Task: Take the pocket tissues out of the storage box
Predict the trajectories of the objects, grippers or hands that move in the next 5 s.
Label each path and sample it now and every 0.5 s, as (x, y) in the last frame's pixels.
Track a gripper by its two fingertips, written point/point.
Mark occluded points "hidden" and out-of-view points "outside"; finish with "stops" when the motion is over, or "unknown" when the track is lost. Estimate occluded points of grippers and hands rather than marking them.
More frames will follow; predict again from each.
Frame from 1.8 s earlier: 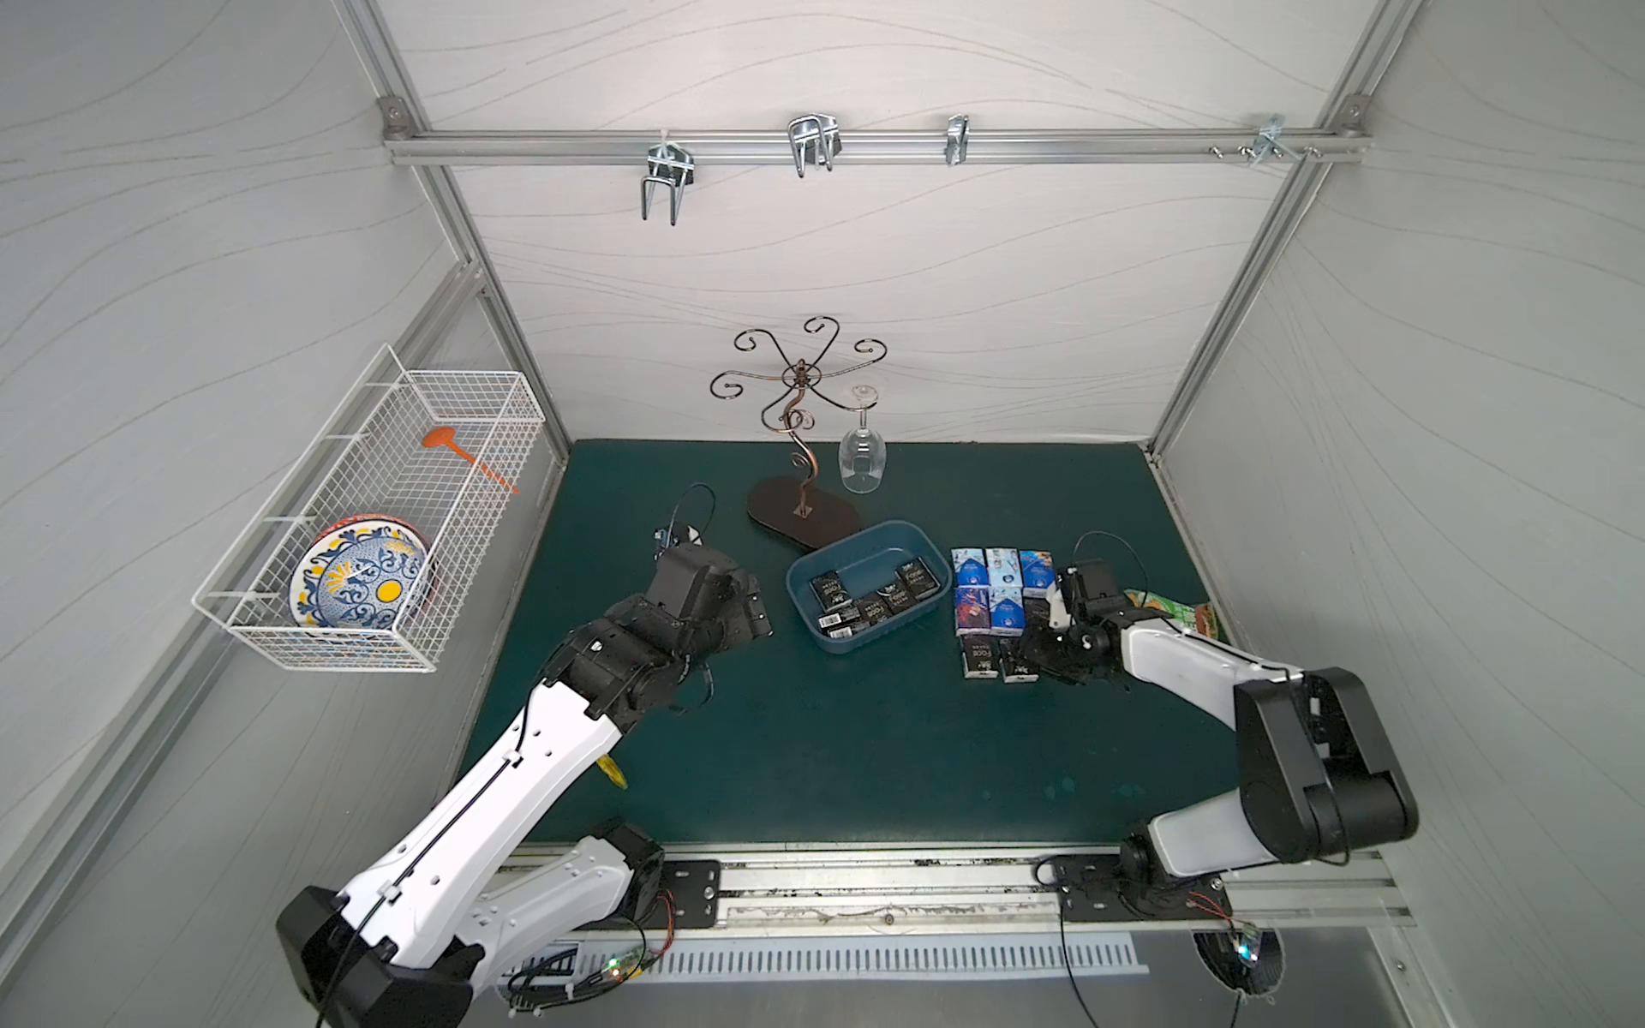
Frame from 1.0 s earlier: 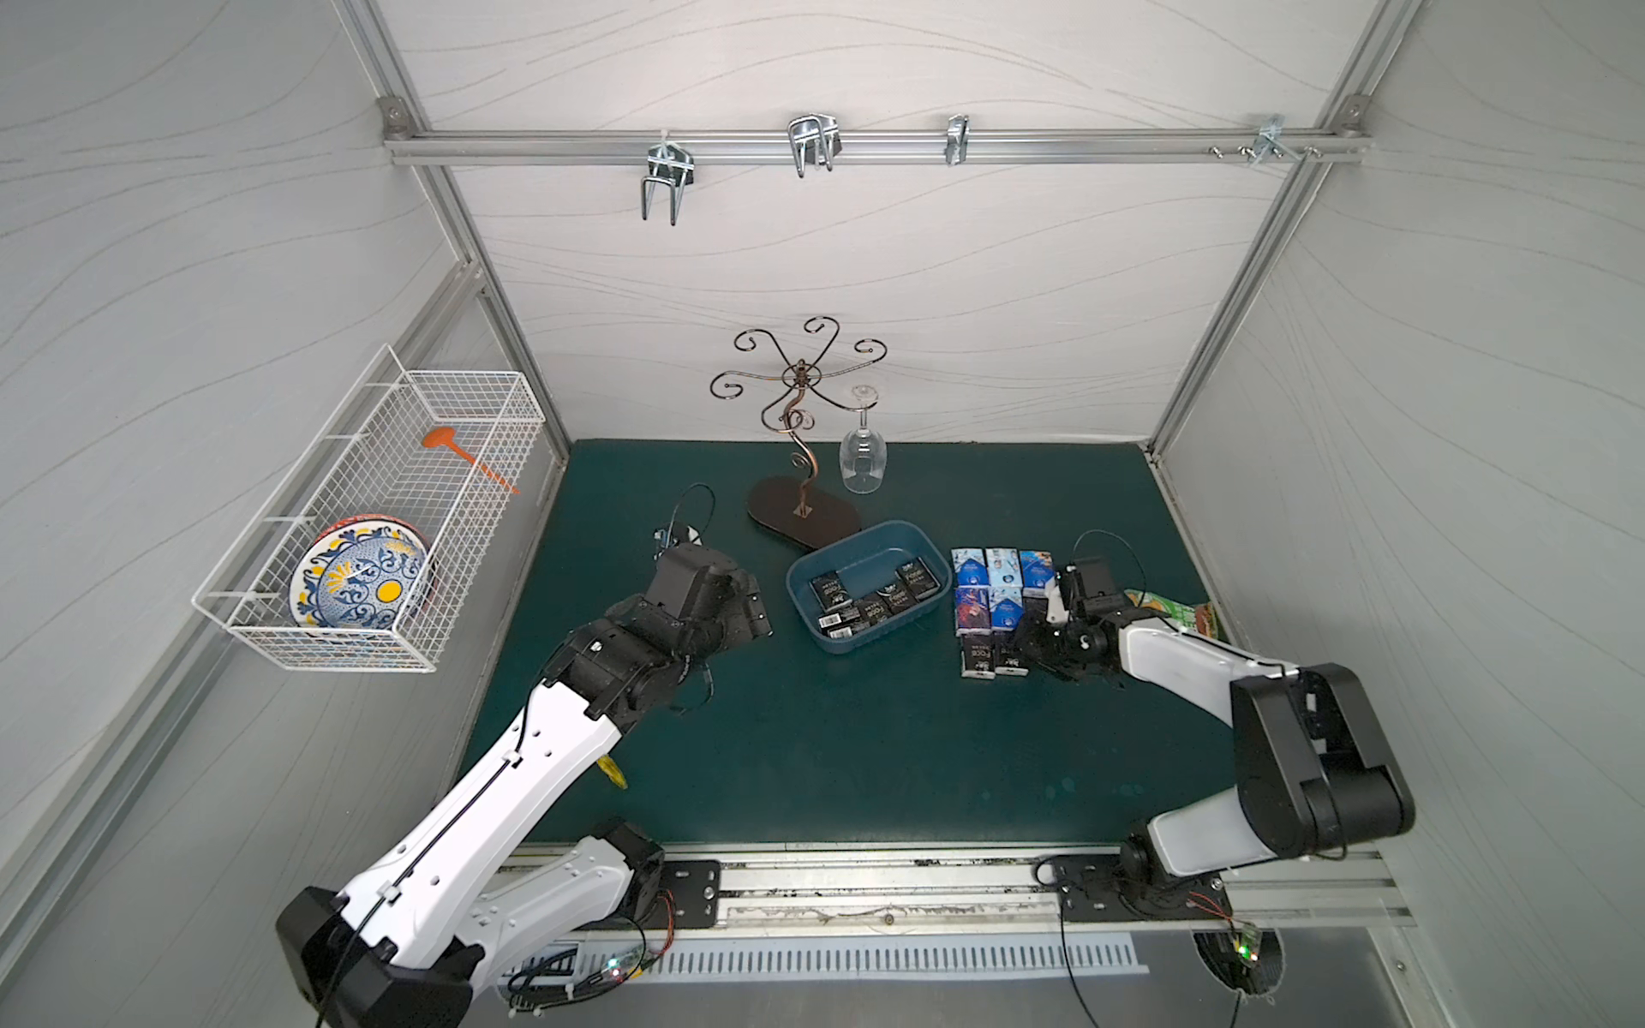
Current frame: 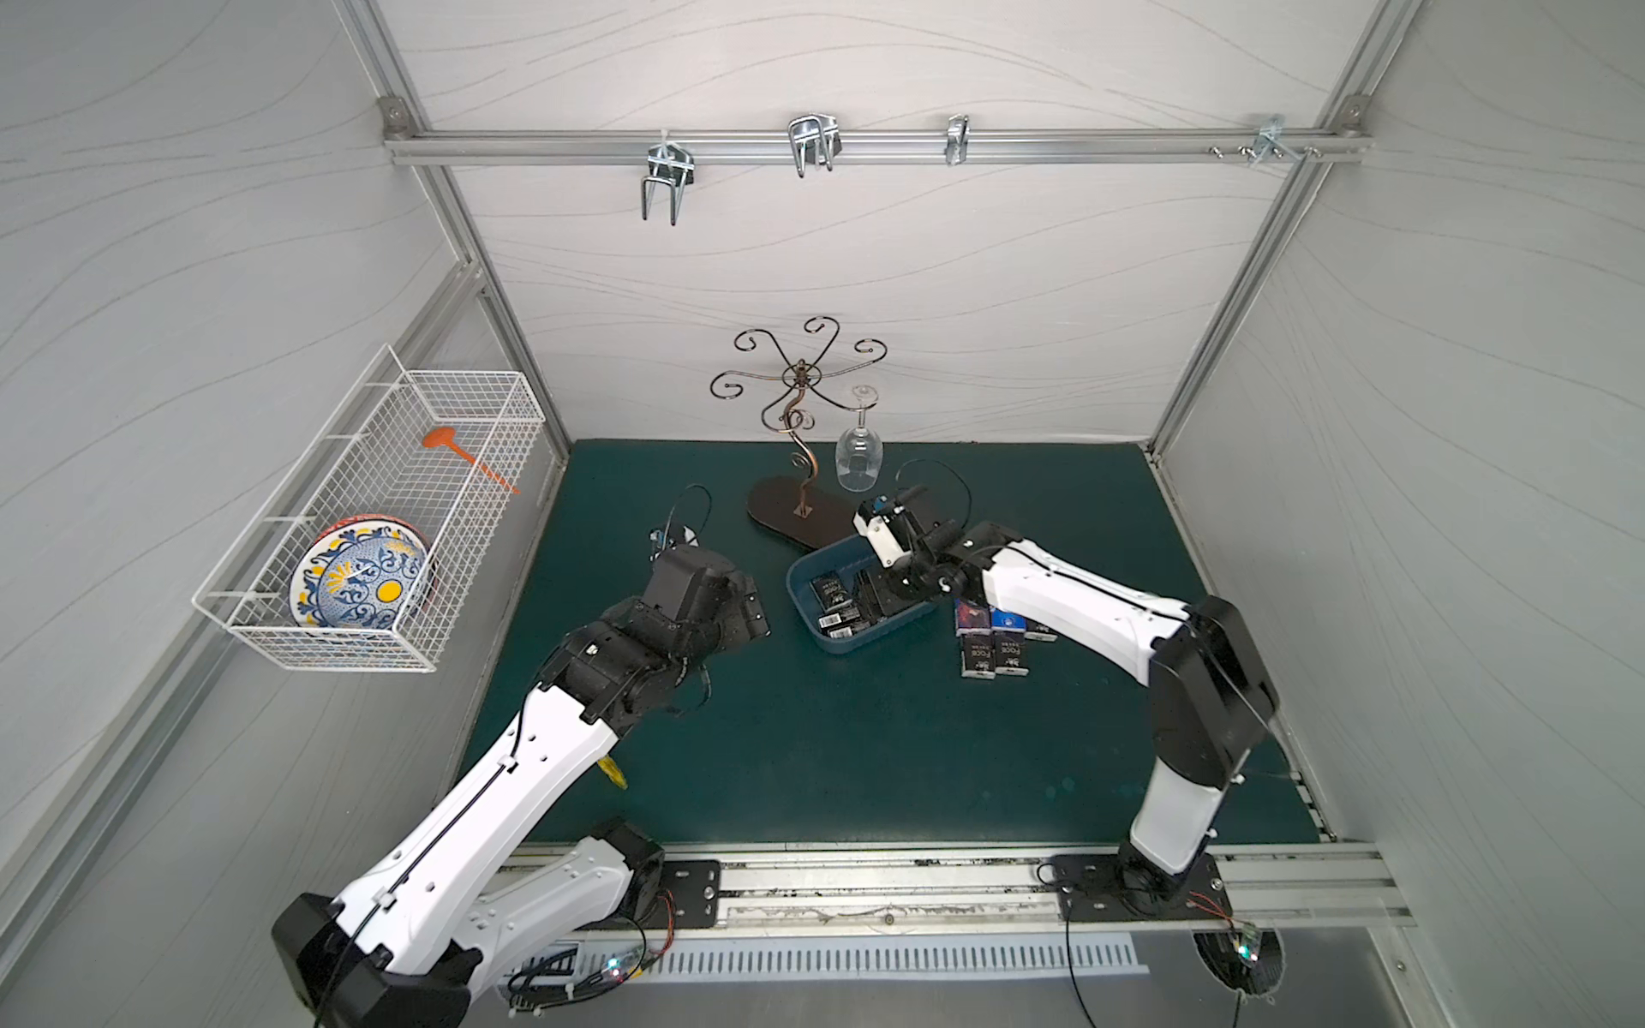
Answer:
black pocket tissue pack: (838, 617) (837, 616) (835, 614) (867, 608) (900, 601) (910, 667) (920, 732) (920, 732) (926, 734) (946, 728) (977, 692)
right gripper: (866, 614)/(856, 589) (855, 621)/(842, 596) (843, 627)/(828, 604) (878, 626)/(864, 598) (912, 625)/(900, 591) (924, 673)/(911, 644) (936, 722)/(923, 696) (930, 739)/(908, 718) (935, 743)/(908, 721) (961, 726)/(942, 702) (1030, 661)/(1024, 633)

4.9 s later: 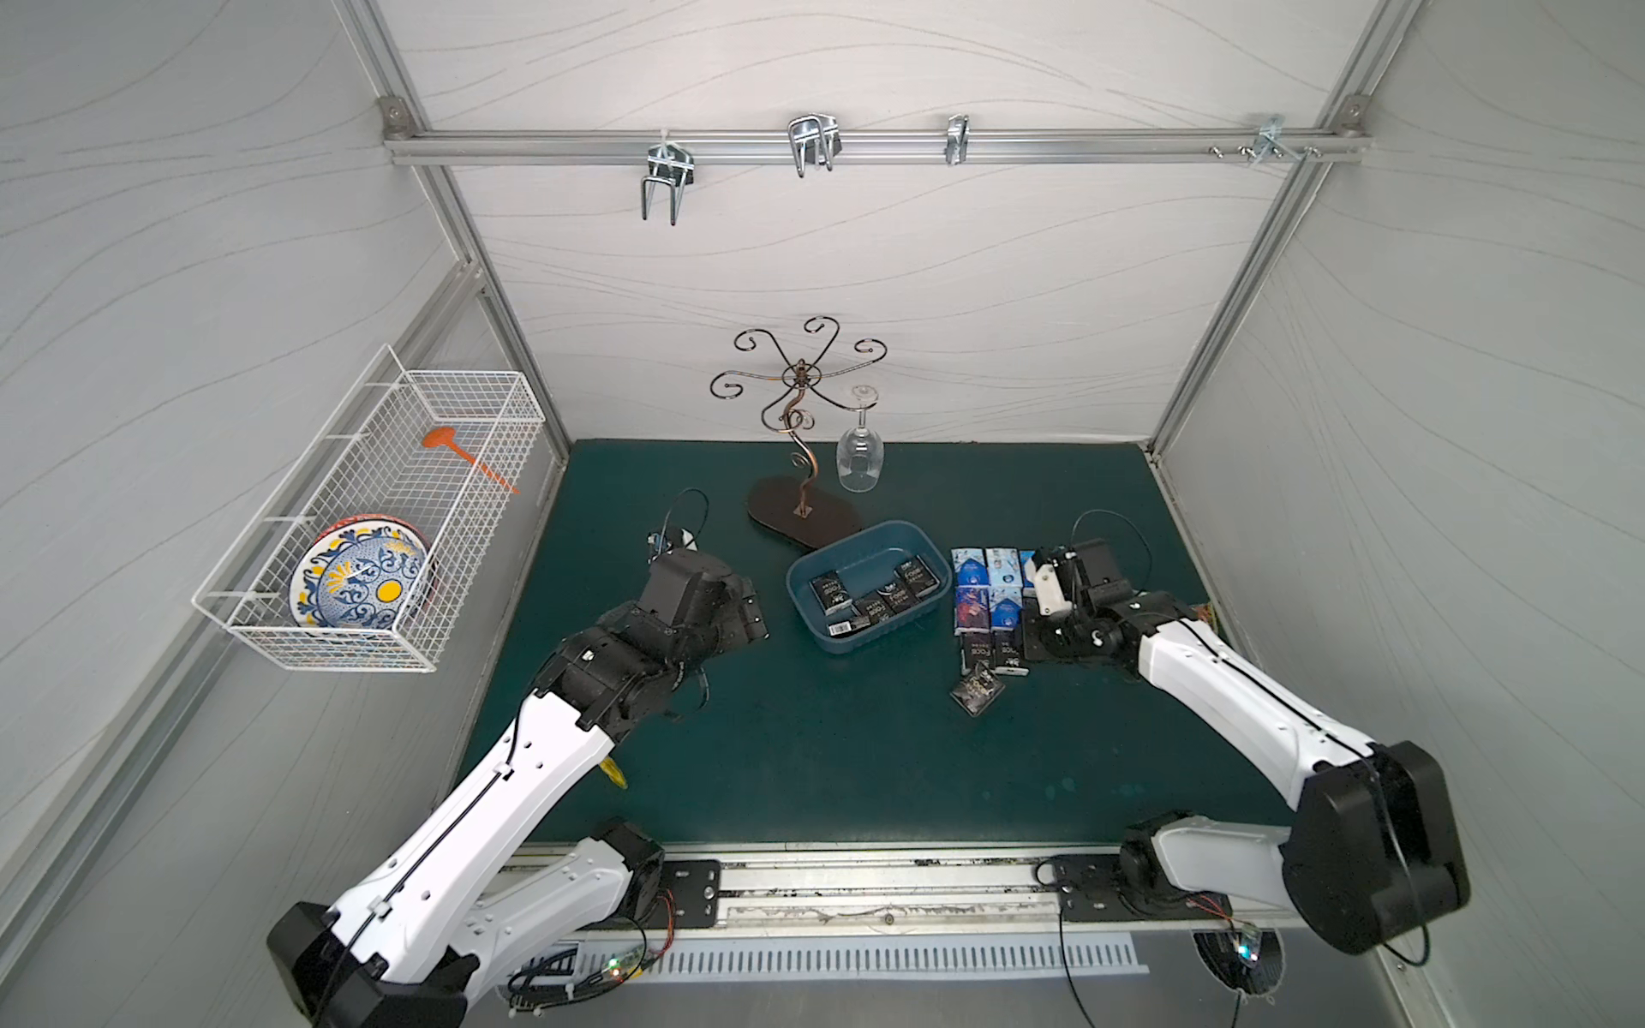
black pocket tissue pack: (977, 691) (976, 696) (975, 700) (974, 704) (992, 700) (1055, 674) (1059, 688) (1059, 685) (1054, 679) (1045, 665) (1041, 658)
right gripper: (1033, 658)/(1028, 630) (1016, 675)/(1009, 648) (999, 692)/(990, 666) (982, 709)/(972, 684) (1002, 705)/(992, 682) (1065, 681)/(1056, 657) (1077, 689)/(1067, 666) (1077, 689)/(1067, 666) (1072, 686)/(1064, 663) (1066, 676)/(1058, 653) (1042, 653)/(1035, 627)

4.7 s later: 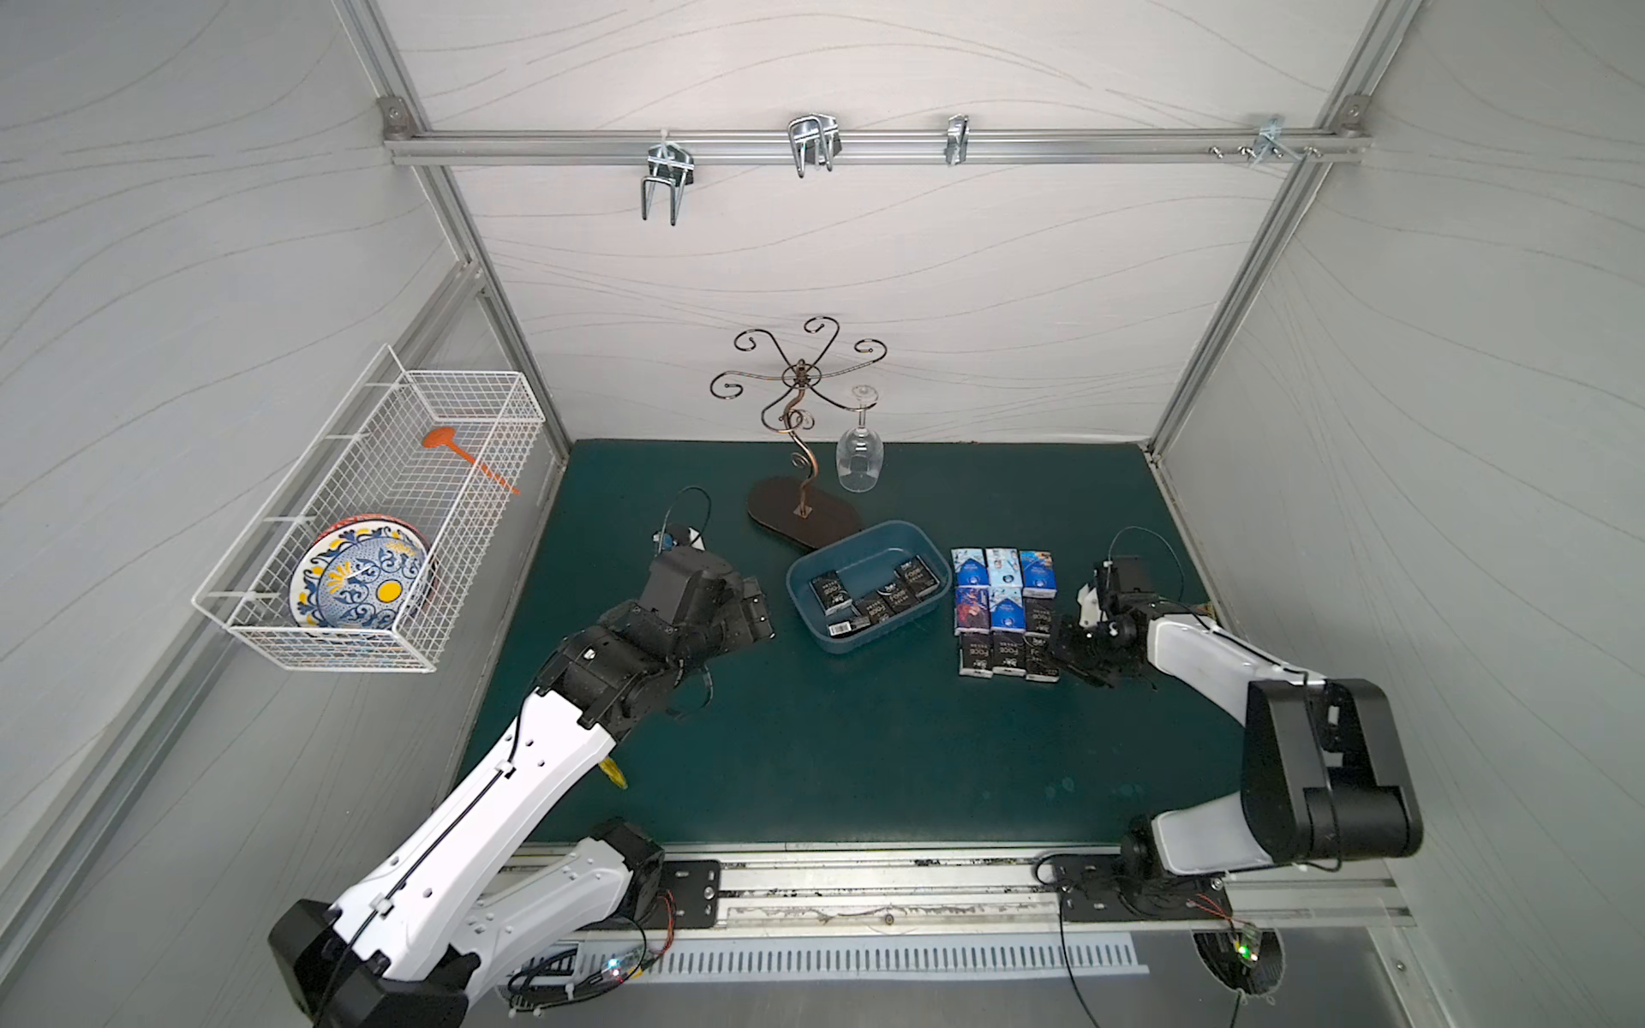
black pocket tissue pack: (830, 591) (830, 591) (830, 591) (830, 591) (830, 591) (838, 591) (904, 642) (941, 687) (950, 718) (963, 724) (970, 708)
right gripper: (1064, 671)/(1056, 648) (1027, 642)/(1021, 614) (950, 613)/(942, 584) (853, 600)/(839, 577) (840, 605)/(824, 581) (846, 604)/(831, 579) (910, 659)/(896, 630) (948, 702)/(936, 672) (959, 729)/(948, 701) (974, 736)/(965, 708) (985, 721)/(979, 695)

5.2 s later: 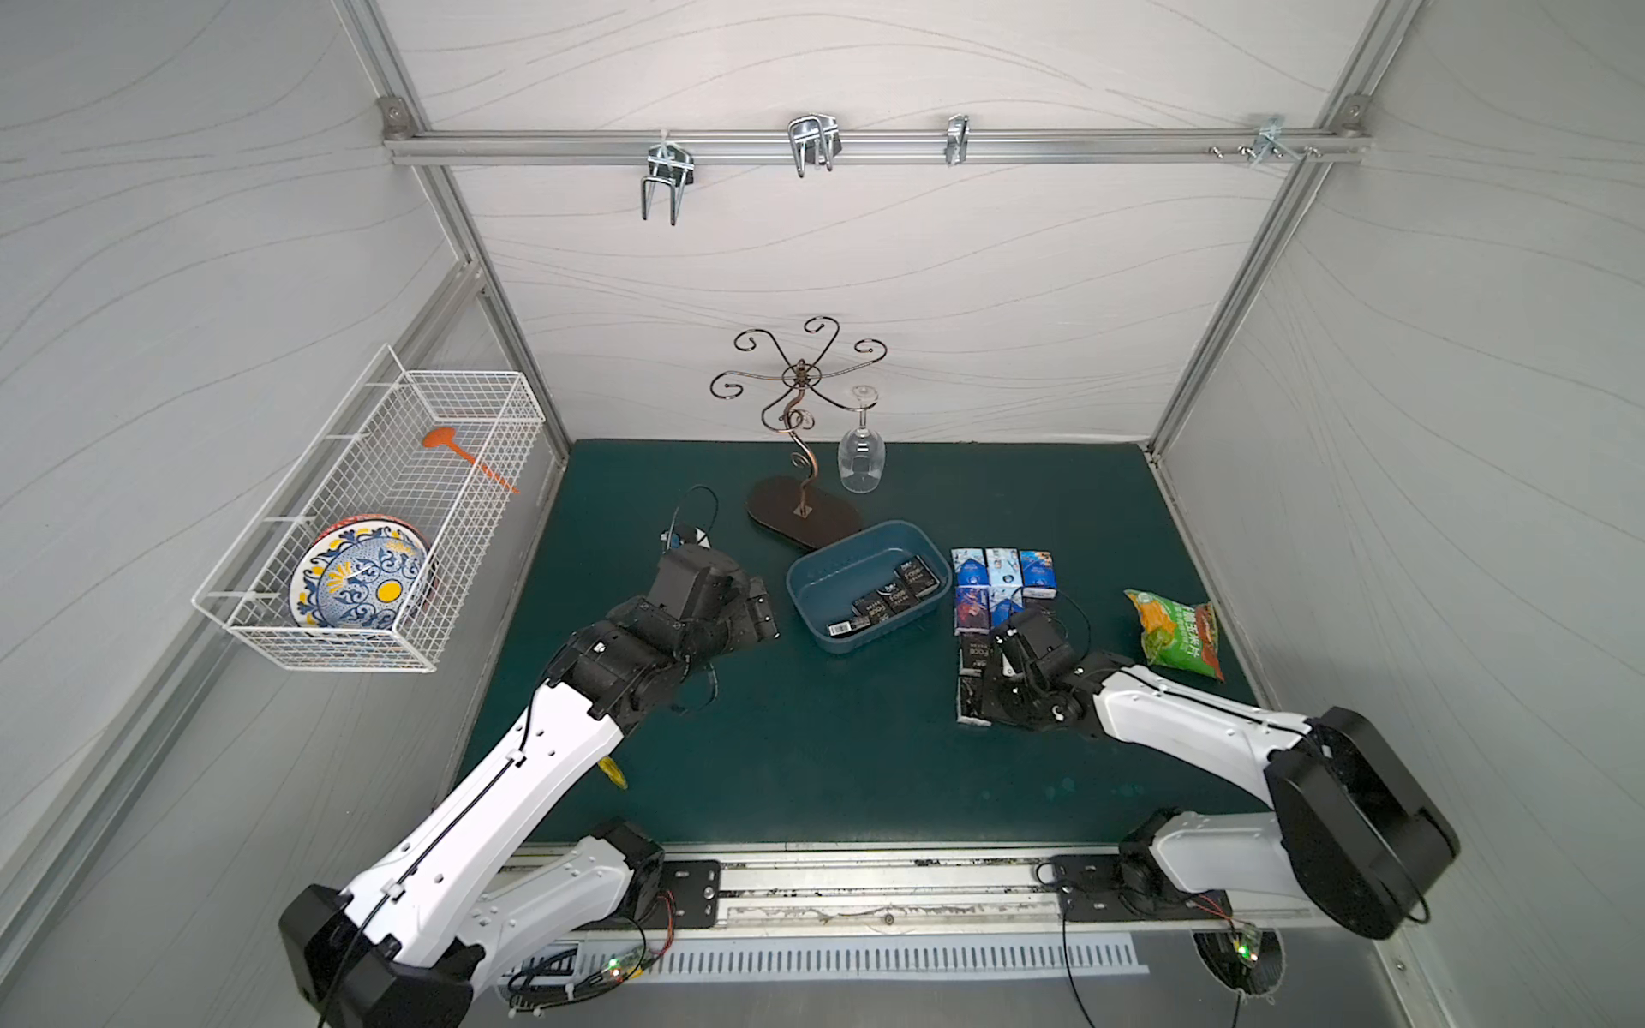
right gripper: (990, 714)/(984, 689) (990, 709)/(984, 684) (992, 707)/(987, 681) (992, 690)/(987, 663) (981, 671)/(977, 640) (986, 712)/(979, 684) (986, 712)/(982, 684) (993, 704)/(991, 675) (964, 670)/(957, 640) (905, 640)/(890, 611) (872, 648)/(853, 622)

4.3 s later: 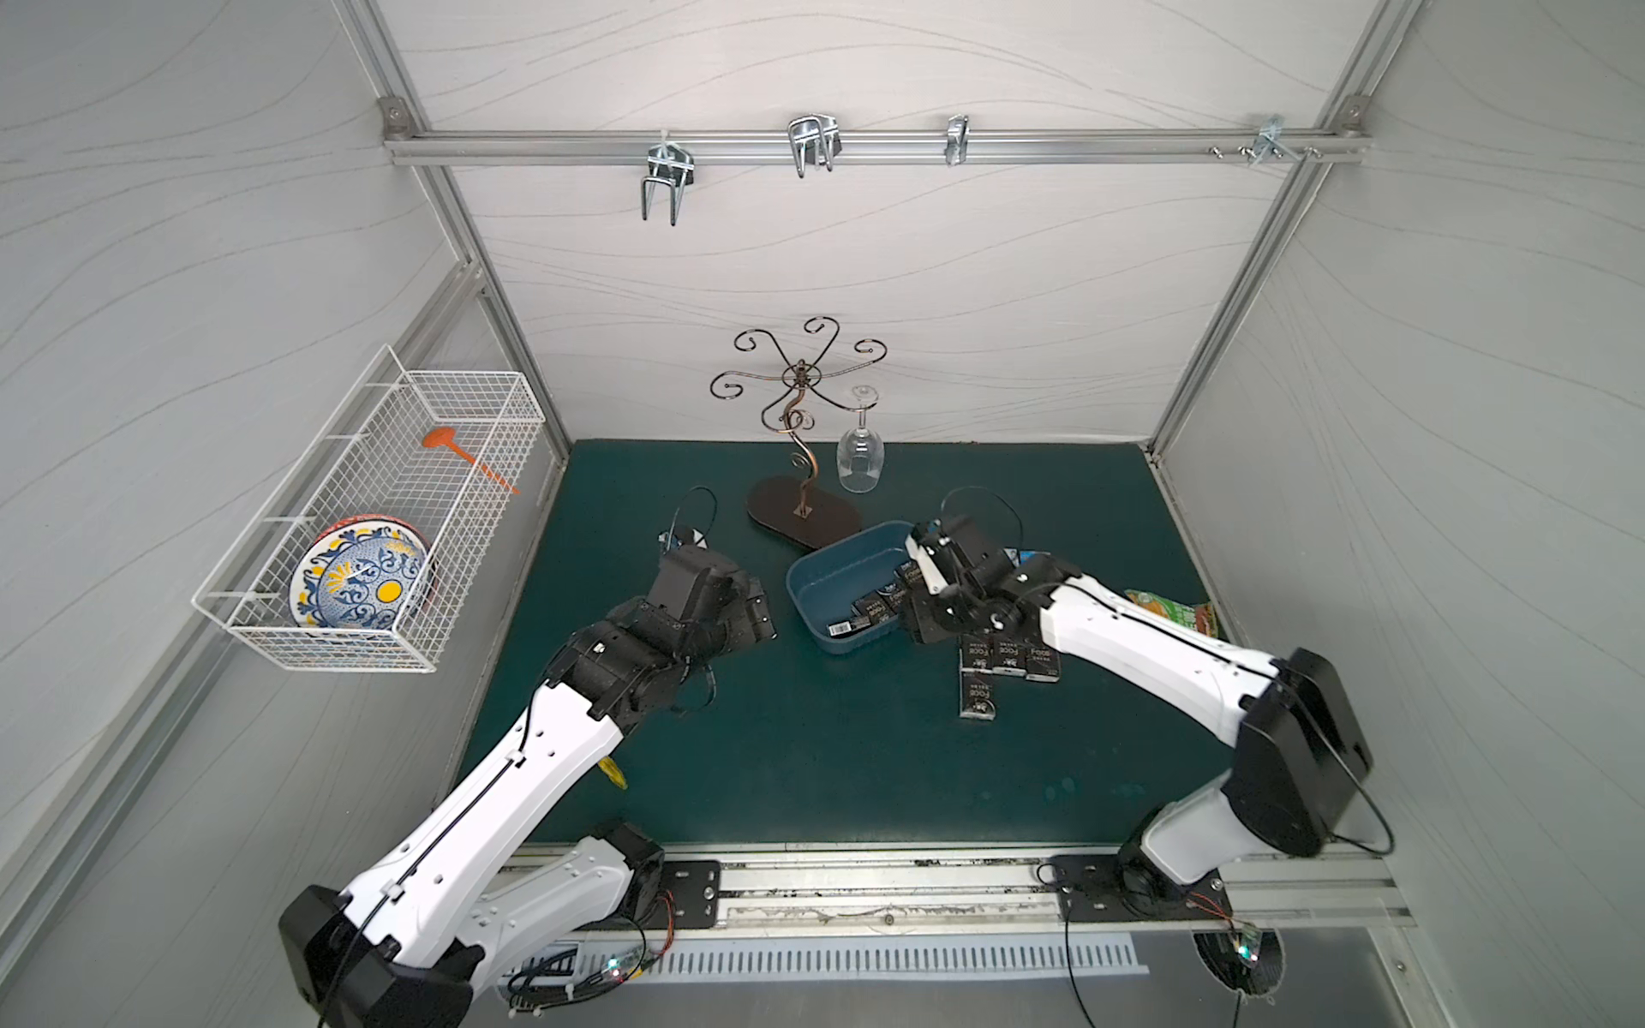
black pocket tissue pack: (846, 625) (838, 633) (830, 642) (822, 650) (849, 682) (876, 714) (902, 745) (902, 745) (906, 749) (958, 722) (1020, 686)
teal plastic storage box: (869, 586) (859, 594) (850, 601) stops
black pocket tissue pack: (871, 609) (864, 618) (856, 626) stops
right gripper: (918, 637)/(905, 607) (885, 645)/(868, 618) (852, 653)/(831, 629) (820, 660)/(794, 640) (846, 688)/(821, 666) (871, 715)/(847, 693) (897, 743)/(874, 720) (911, 725)/(888, 702) (917, 757)/(890, 732) (963, 738)/(943, 709) (1020, 704)/(1010, 671)

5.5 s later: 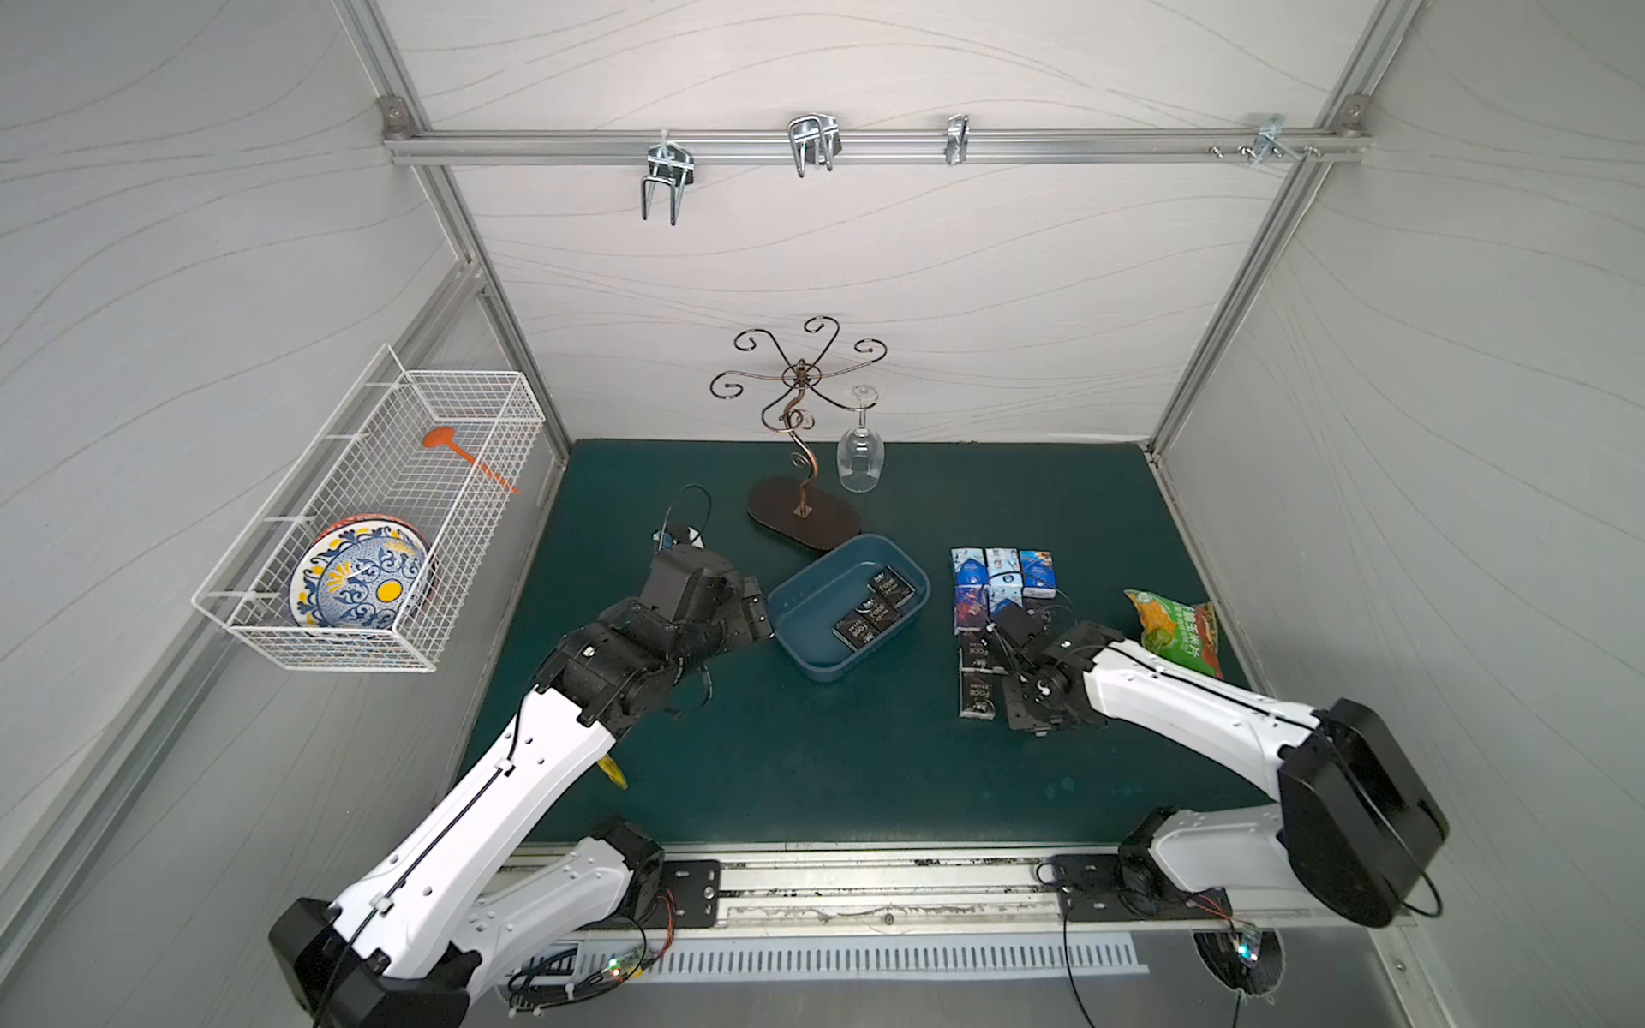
right gripper: (1025, 725)/(1013, 694) (1013, 725)/(998, 696) (1012, 725)/(1002, 696) (1017, 719)/(1011, 691) (1018, 715)/(1015, 687) (1016, 713)/(1014, 686) (1022, 712)/(1019, 685) (1027, 708)/(1024, 680) (1027, 704)/(1024, 676) (1006, 704)/(1001, 675) (963, 704)/(955, 674)

